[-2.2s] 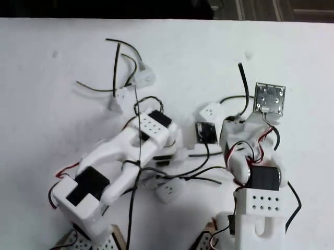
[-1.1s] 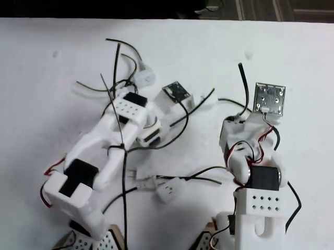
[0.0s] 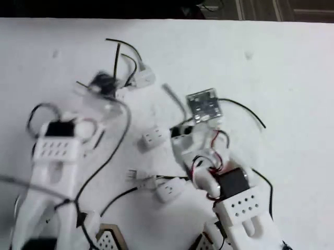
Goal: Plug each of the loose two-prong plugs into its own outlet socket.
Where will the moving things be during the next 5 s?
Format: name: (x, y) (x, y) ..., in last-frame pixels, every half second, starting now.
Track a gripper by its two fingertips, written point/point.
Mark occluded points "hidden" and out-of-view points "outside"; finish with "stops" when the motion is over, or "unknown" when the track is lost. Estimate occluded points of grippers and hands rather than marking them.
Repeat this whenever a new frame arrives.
white outlet socket with black wire: (156, 137) (156, 137) (156, 137) hidden hidden hidden hidden (156, 137) (157, 135) (159, 132) (162, 129)
white two-prong plug with black wire: (185, 129) (156, 131) (150, 133) (151, 131) (151, 131) (150, 133) (150, 137) (150, 141) (151, 140) (153, 137) (154, 135)
left gripper: (99, 127)/(105, 133) (75, 148)/(81, 149) stops
right gripper: (176, 129)/(189, 127) (151, 131)/(163, 126) (146, 135)/(158, 129) (146, 135)/(158, 128) (146, 134)/(157, 128) (146, 137)/(157, 130) (146, 142)/(156, 134) (146, 146)/(156, 137) (147, 145)/(157, 136) (149, 143)/(158, 133) (150, 140)/(160, 131)

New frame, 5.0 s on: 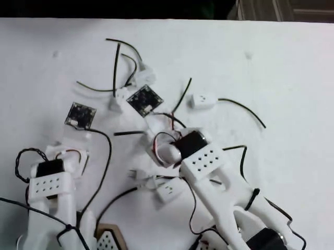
white outlet socket with black wire: (162, 129) (159, 124) (148, 105) (139, 108) stops
white two-prong plug with black wire: (154, 135) (150, 130) (132, 103) (127, 99) stops
white two-prong plug with black wire: (149, 184) (149, 184) (149, 184) (149, 184) (149, 184) (149, 184) (147, 184) (150, 176) (174, 138) (180, 139) (180, 139)
white outlet socket with black wire: (171, 190) (171, 190) (171, 190) (171, 190) (171, 191) (170, 194) (169, 198) (168, 202) stops
right gripper: (150, 140)/(160, 131) (146, 135)/(156, 126) (132, 115)/(143, 105) (138, 142)/(149, 128) (138, 178)/(147, 166) (143, 190)/(150, 176) (143, 190)/(149, 177) (148, 182)/(153, 171) (170, 144)/(179, 135) (176, 144)/(185, 135) (176, 145)/(185, 135)

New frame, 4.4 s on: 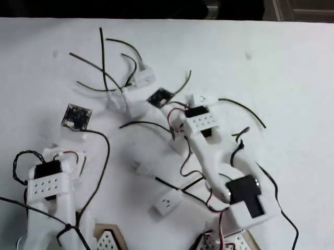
white two-prong plug with black wire: (180, 139) (180, 139) (180, 139) (180, 139) (181, 139) (190, 125) (171, 147) (165, 163) (183, 156) (223, 133) (241, 129)
left gripper: (74, 151)/(80, 153) (74, 151)/(80, 153) (74, 151)/(80, 153) (74, 151)/(80, 153) (74, 151)/(80, 153) (72, 140)/(78, 141) (92, 114)/(96, 114) (134, 133)/(137, 134) (138, 137)/(141, 138) (124, 137)/(133, 142) (148, 113)/(159, 123)
right gripper: (176, 144)/(185, 135) (176, 145)/(185, 135) (177, 145)/(185, 135) (177, 145)/(186, 135) (177, 145)/(186, 135) (184, 130)/(197, 124) (163, 147)/(178, 140) (152, 168)/(165, 156) (167, 157)/(180, 149) (208, 126)/(223, 128) (231, 122)/(245, 126)

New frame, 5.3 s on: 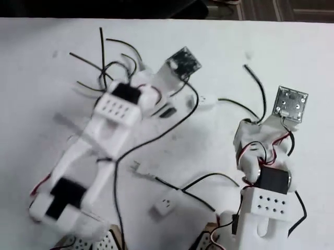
white outlet socket with black wire: (204, 101) (201, 104) (199, 108) (197, 111) (182, 113) (157, 122) (142, 136) (136, 148) (136, 143) (132, 136) (129, 135)
white two-prong plug with black wire: (252, 127) (252, 127) (253, 127) (253, 127) (253, 127) (249, 128) (243, 128) (239, 128) stops
left gripper: (163, 98)/(175, 112) (173, 100)/(182, 114) (183, 102)/(189, 116) (194, 104)/(196, 118) (178, 106)/(182, 121) (153, 116)/(157, 131) (138, 130)/(143, 146) (131, 142)/(137, 159) (132, 138)/(138, 156) (129, 130)/(135, 145) (127, 125)/(134, 139)
right gripper: (245, 120)/(258, 124) (246, 120)/(258, 124) (246, 120)/(259, 124) (246, 120)/(259, 124) (246, 120)/(259, 124) (242, 122)/(255, 125) (237, 123)/(249, 126) (232, 123)/(245, 125) stops

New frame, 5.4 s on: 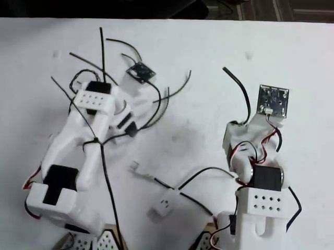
white outlet socket with black wire: (128, 134) (127, 133) (128, 131) (141, 139) (144, 142) (144, 142) (144, 142) (144, 142) (144, 142) hidden hidden
white two-prong plug with black wire: (239, 128) (239, 128) (239, 128) (239, 129) (236, 129) (230, 129) (195, 140) (171, 139) (156, 141) (147, 144) (144, 143)
left gripper: (125, 121)/(134, 135) (121, 124)/(129, 141) (122, 125)/(129, 141) (136, 132)/(144, 148) (135, 131)/(142, 147) (116, 128)/(125, 140) (80, 143)/(91, 148) (70, 147)/(78, 148) stops
right gripper: (232, 123)/(245, 125) (232, 123)/(245, 125) (232, 123)/(245, 125) (232, 123)/(245, 125) (230, 123)/(242, 125) (223, 123)/(235, 125) (187, 135)/(201, 133) (156, 136)/(171, 132) (140, 136)/(155, 132) (133, 141)/(148, 135) (132, 142)/(146, 136)

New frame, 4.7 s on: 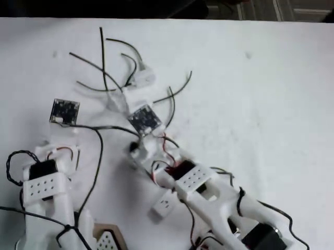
white outlet socket with black wire: hidden hidden (153, 144) (156, 145) (157, 145) (157, 145) (159, 141) (165, 132) (171, 123) (162, 96) (161, 89)
white two-prong plug with black wire: (145, 145) (143, 142) (145, 142) (146, 144) (145, 144) (145, 143) (147, 139) (153, 130) (158, 120) (150, 95) (149, 85)
right gripper: (132, 143)/(146, 137) (131, 141)/(145, 135) (134, 144)/(148, 136) (137, 148)/(150, 139) (138, 149)/(150, 139) (139, 149)/(150, 139) (142, 145)/(153, 134) (146, 134)/(158, 124) (150, 123)/(163, 114) (143, 98)/(156, 90) (142, 93)/(156, 82)

